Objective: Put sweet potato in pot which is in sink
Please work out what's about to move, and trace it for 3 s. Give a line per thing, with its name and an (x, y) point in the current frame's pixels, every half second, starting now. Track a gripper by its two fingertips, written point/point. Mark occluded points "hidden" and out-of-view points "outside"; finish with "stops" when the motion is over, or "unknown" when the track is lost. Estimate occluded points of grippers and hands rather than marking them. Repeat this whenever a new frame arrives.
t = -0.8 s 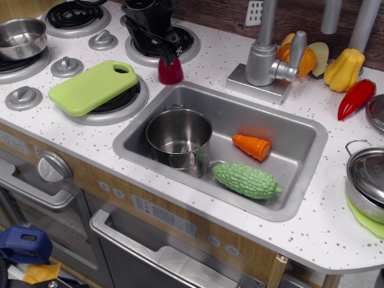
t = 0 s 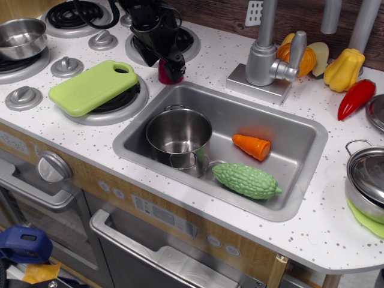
dark red sweet potato piece: (170, 70) (166, 70) (161, 70) (166, 68) (174, 82) (176, 122) (177, 145)
black robot gripper: (150, 65)/(175, 81) (151, 65)/(174, 80) (151, 67)/(173, 82) (154, 67)/(180, 81) (160, 71)/(191, 83) (162, 82)/(196, 93) (163, 88)/(199, 99)

